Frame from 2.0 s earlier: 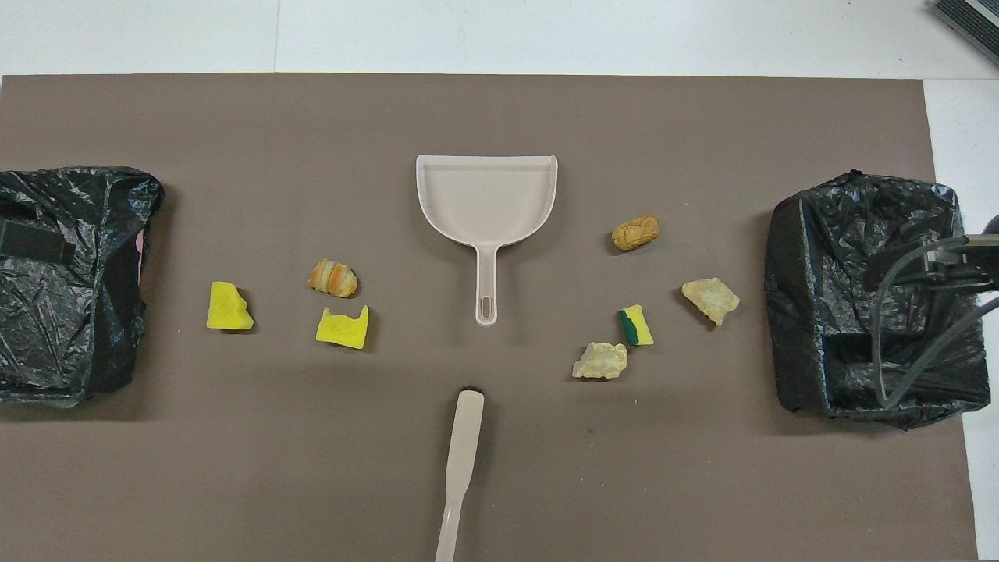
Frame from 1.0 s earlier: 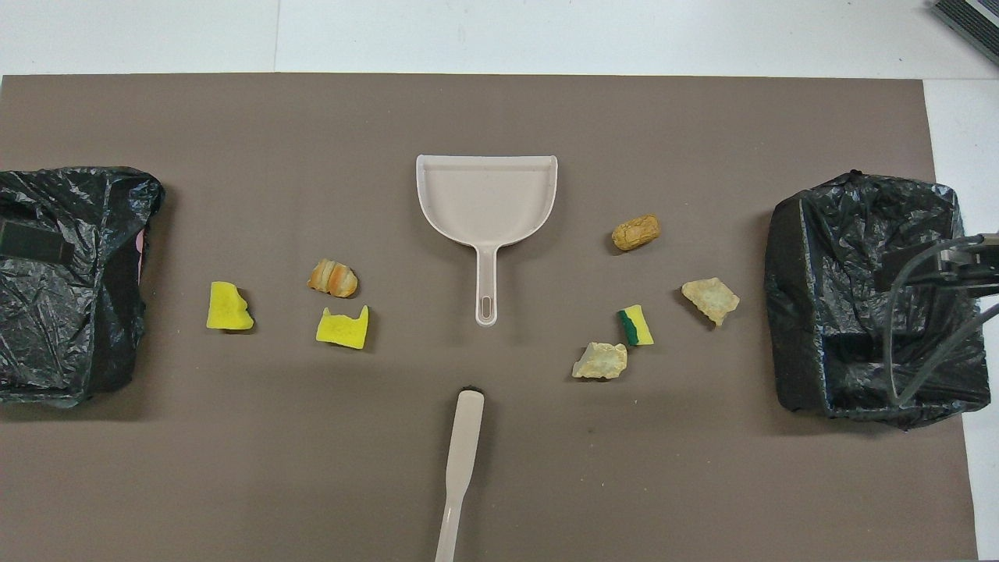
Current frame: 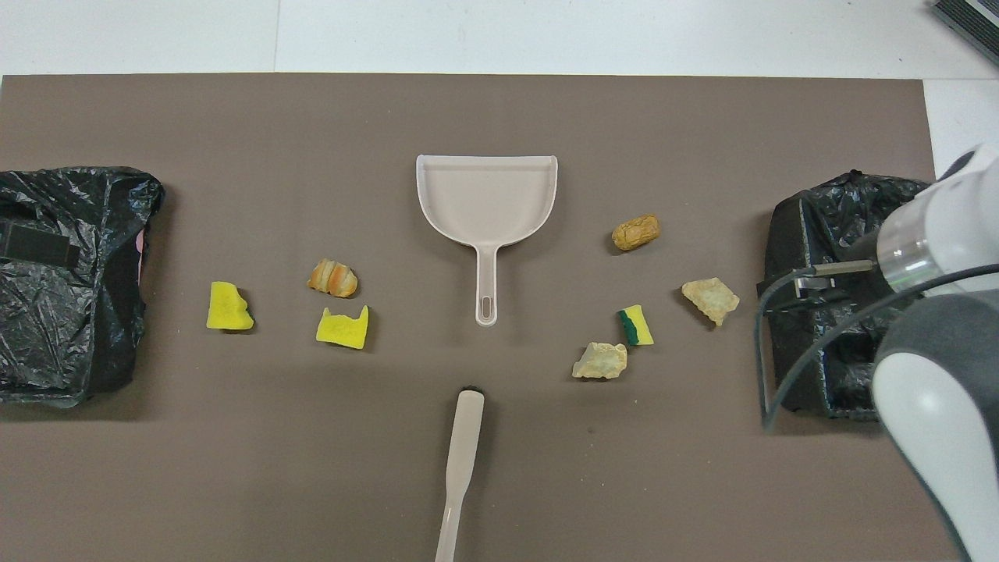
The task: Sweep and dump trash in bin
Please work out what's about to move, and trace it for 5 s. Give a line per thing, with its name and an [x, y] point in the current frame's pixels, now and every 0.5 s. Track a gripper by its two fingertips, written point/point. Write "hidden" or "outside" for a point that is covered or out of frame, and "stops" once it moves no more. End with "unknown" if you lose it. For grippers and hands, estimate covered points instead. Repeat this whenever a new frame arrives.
beige dustpan: [485, 209] [485, 209] [485, 209] [485, 209] [485, 209] [486, 209] [486, 204] [484, 194] [530, 184] [555, 223] [555, 260]
beige hand brush: [460, 471] [460, 471] [460, 471] [460, 471] [460, 471] [460, 471] [460, 471] [460, 471] [459, 471] [426, 434] [365, 390]
robot's left gripper: [78, 268]/outside [174, 341]/[92, 328] [286, 413]/[212, 393] [352, 462]/[282, 440] [407, 494]/[340, 472] [452, 530]/[390, 509] [475, 536]/[416, 518] [471, 541]/[418, 524] [451, 532]/[435, 527] [430, 497]/[413, 495] [338, 424]/[320, 423]
robot's right gripper: [821, 294]/[741, 298] [718, 282]/[646, 286] [636, 266]/[569, 272] [558, 263]/[497, 272] [518, 276]/[464, 283] [515, 283]/[477, 288] [508, 282]/[490, 285] [534, 267]/[515, 273] [614, 256]/[595, 266] [647, 273]/[632, 287] [652, 292]/[645, 311]

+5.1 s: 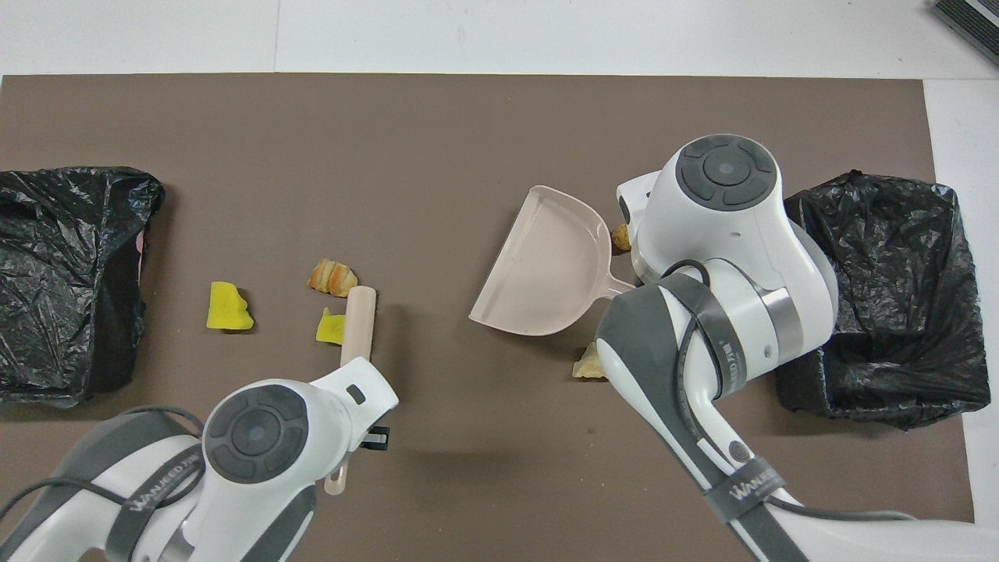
beige dustpan: [554, 269] [528, 310] [528, 311] [526, 323] [511, 328] [503, 329] [494, 329] stops
beige hand brush: [348, 379] [195, 332] [157, 332] [197, 337] [280, 336] [329, 348] [399, 365] [417, 360] [370, 338] [341, 306] [363, 315]
yellow sponge chunk: [228, 308] [228, 308] [228, 308] [240, 305] [318, 303] [369, 316] [440, 338] [480, 350] stops
notched yellow sponge piece: [343, 328] [343, 328] [343, 328] [343, 328] [361, 337] [385, 361] [423, 374] [445, 371] stops
orange striped pastry piece: [332, 278] [332, 278] [332, 278] [332, 278] [353, 275] [384, 268] [404, 266] [406, 267] [406, 267] [406, 267] [420, 276]
robot's left gripper: [313, 413]/[294, 414] [206, 380]/[186, 384] [179, 383]/[160, 388] [205, 383]/[186, 385] [286, 381]/[269, 381] [358, 405]/[342, 402] [424, 434]/[409, 429] [428, 409]/[411, 408] [386, 376]/[370, 381] [343, 337]/[327, 339] [357, 337]/[341, 334]
robot's right gripper: [649, 295]/[645, 315] [621, 303]/[619, 323] [621, 303]/[621, 323] [620, 302]/[622, 321] [608, 303]/[610, 322] [595, 304]/[597, 323] [583, 308]/[584, 327] [583, 308]/[584, 327] [583, 308]/[584, 327] [587, 313]/[588, 332] [591, 319]/[590, 339]

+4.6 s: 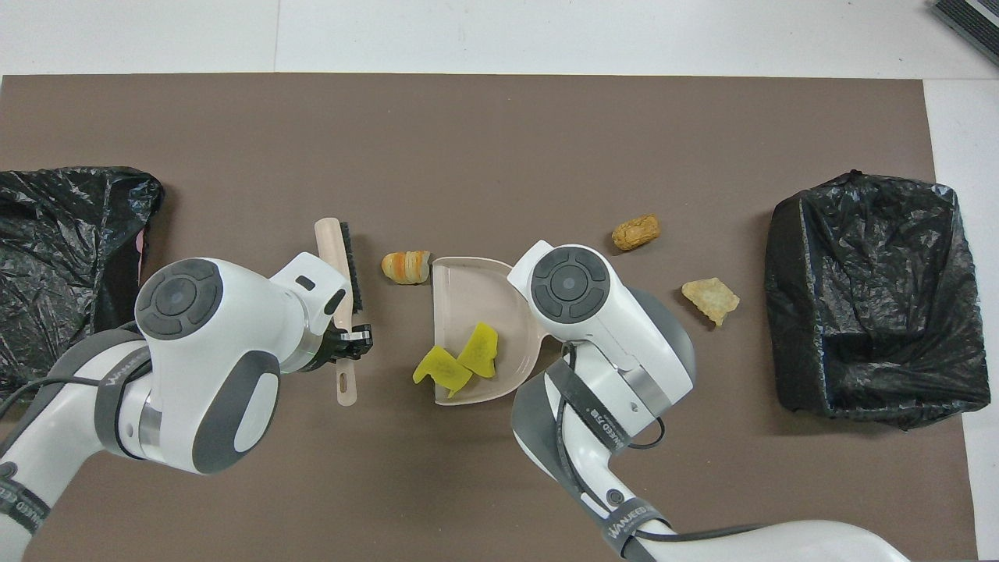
beige dustpan: [489, 328] [490, 329] [492, 329] [492, 329] [500, 324] [530, 309] [615, 294] [703, 295] [876, 308] [952, 288] [976, 279]
beige hand brush: [339, 303] [371, 319] [404, 335] [431, 332] [424, 309] [402, 316] [413, 406] [429, 458] [442, 485] stops
yellow sponge chunk: [479, 350] [481, 350] [482, 350] [506, 367] [514, 363] [542, 348] [633, 336] [727, 337] [909, 343] [974, 325] [983, 319]
notched yellow sponge piece: [442, 368] [442, 367] [443, 365] [464, 368] [470, 356] [494, 340] [581, 323] [672, 319] [849, 327] [914, 305] [925, 295]
orange striped pastry piece: [406, 267] [424, 279] [443, 292] [494, 329] [502, 324] [530, 307] [612, 293] [701, 292] [873, 298] [946, 277] [962, 272]
robot's left gripper: [342, 329]/[326, 330] [360, 347]/[345, 343] [396, 385]/[381, 378] [423, 387]/[407, 381] [425, 358]/[408, 356] [409, 382]/[392, 384] [431, 479]/[414, 480] [458, 541]/[440, 543] [461, 555]/[444, 557] [462, 556]/[445, 558] [469, 540]/[423, 546]
robot's right gripper: [589, 315]/[589, 334] [591, 320]/[590, 339] [592, 321]/[591, 340] [592, 321]/[591, 340] [606, 315]/[605, 334] [654, 290]/[654, 311] [752, 266]/[756, 288] [888, 263]/[896, 285] outside outside outside

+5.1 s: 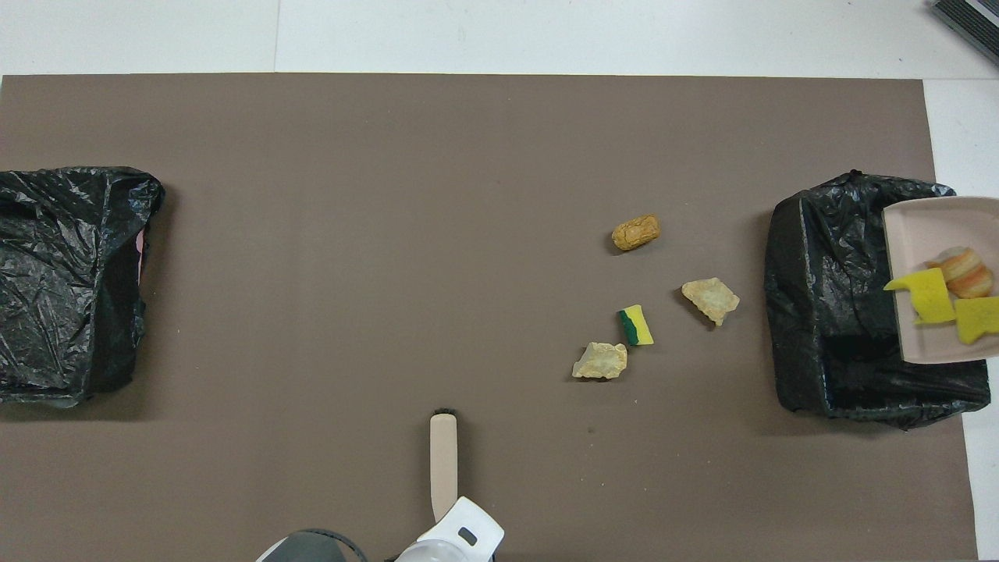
beige dustpan: [979, 278] [980, 278] [992, 256] [992, 241] [929, 260] [832, 247] [733, 242] [640, 260] [558, 269] [492, 263] [460, 253]
yellow sponge chunk: [982, 318] [918, 328] [903, 316] [894, 311] hidden [891, 311] hidden [891, 311] stops
notched yellow sponge piece: [924, 293] [867, 297] [853, 302] [848, 304] [848, 304] [848, 304] hidden hidden hidden [848, 304] [848, 304]
orange striped pastry piece: [962, 272] [883, 278] [895, 281] [901, 284] hidden [901, 284] hidden [901, 284] stops
robot's left gripper: [471, 522]/[415, 530] [456, 411]/[396, 419] [379, 312]/[313, 318] [241, 296]/[160, 297] [130, 325]/[36, 323] [100, 280]/[4, 281] [81, 270]/outside [79, 270]/outside [80, 273]/outside stops
robot's right gripper: outside outside outside outside outside [986, 255]/[980, 279] [837, 309]/[819, 325] [702, 354]/[680, 362] [594, 369]/[572, 371] [489, 343]/[469, 342] [469, 335]/[441, 335]

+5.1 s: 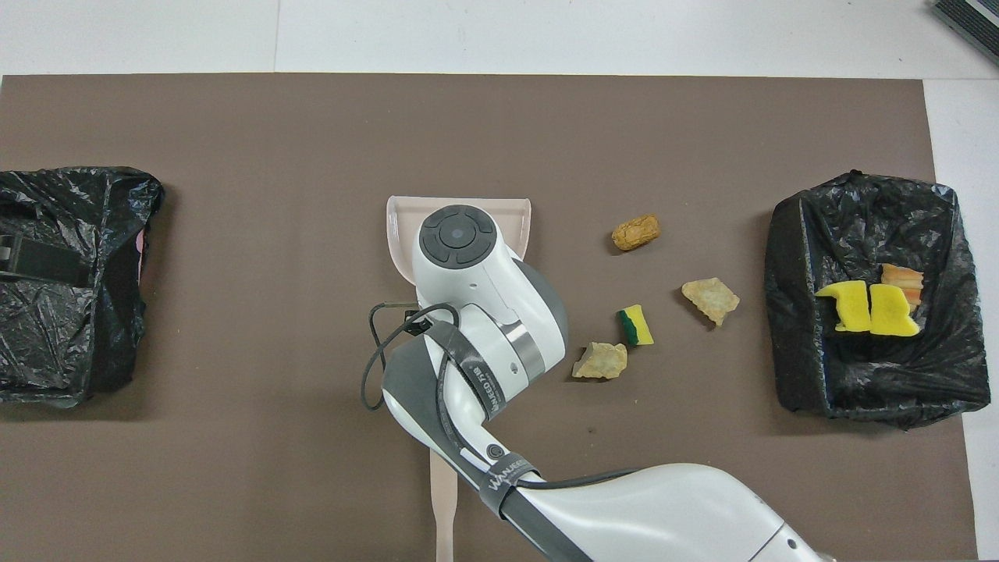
beige dustpan: [457, 251] [457, 254] [457, 254] [457, 254] [457, 254] [457, 254] [457, 254] [457, 254] [457, 254] [450, 259] [445, 269]
beige hand brush: [443, 489] [443, 489] hidden hidden [443, 489] [449, 489] [455, 490] [454, 489] [475, 480] [537, 451] [601, 420]
robot's left gripper: [76, 277]/outside [81, 278]/outside [145, 275]/[52, 261] [300, 268]/[221, 255] [404, 294]/[337, 279] [461, 301]/[399, 289] [477, 309]/[418, 301] [476, 319]/[418, 312] [466, 324]/[434, 319] [443, 332]/[424, 329] [405, 341]/[389, 330]
robot's right gripper: [473, 331]/[432, 331] [487, 360]/[424, 363] [495, 458]/[430, 457] [493, 520]/[431, 520] [491, 557]/[430, 558] [488, 560]/[438, 560] [471, 555]/[446, 556] [467, 553]/[450, 554] [478, 550]/[461, 550] [561, 505]/[542, 503] [645, 448]/[626, 446]

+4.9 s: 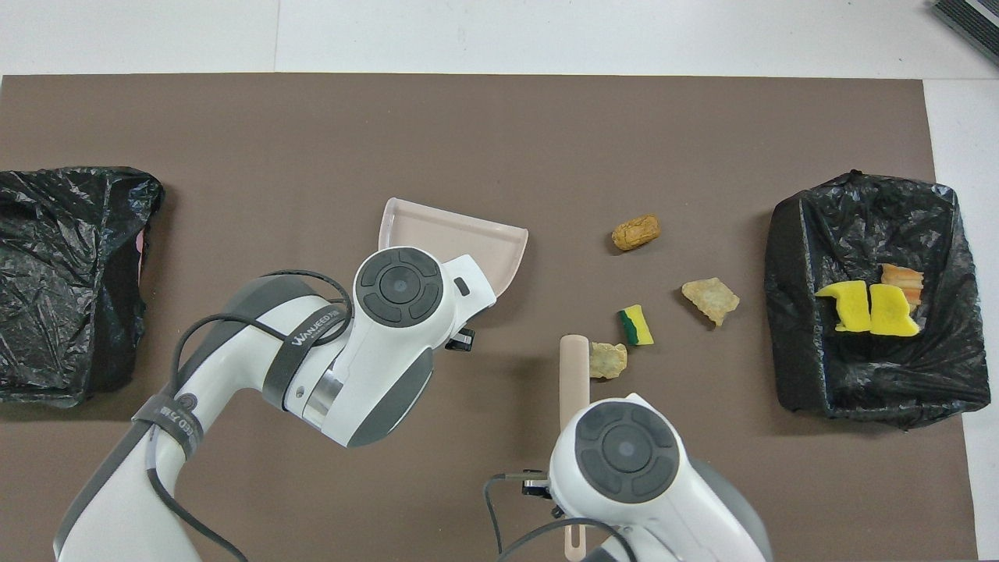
beige dustpan: [446, 267] [436, 281] [433, 297] [432, 325] [440, 343] stops
beige hand brush: [574, 437] [727, 337] [743, 319] [722, 315] [651, 329] [632, 334] [629, 336] [630, 383] [567, 388] [490, 380] [515, 370]
small green and yellow sponge piece: [635, 325] [635, 325] [635, 325] [635, 325] [620, 328] [603, 335] [559, 360] [557, 362] [524, 347] [445, 301] [432, 309]
tan triangular food scrap: [710, 300] [710, 300] [714, 294] [696, 293] [625, 299] [605, 304] [549, 320] [545, 322] [526, 314] [475, 291] [487, 298]
pale lumpy food scrap: [599, 361] [599, 361] [599, 361] [599, 361] [598, 362] [586, 372] [571, 391] [570, 392] [539, 373] [472, 312] [481, 312]
robot's left gripper: [412, 344]/[395, 335] [373, 333]/[360, 318] [350, 334]/[343, 316] [350, 353]/[345, 334] [357, 371]/[352, 351] stops
robot's right gripper: [626, 459]/[607, 457] [737, 390]/[718, 388] [768, 352]/[750, 353] [741, 358]/[724, 360] [670, 373]/[653, 374] [592, 386]/[576, 386] [636, 380]/[619, 379] [644, 437]/[627, 435] [580, 434]/[563, 432] [484, 433]/[467, 431] [532, 421]/[514, 419]

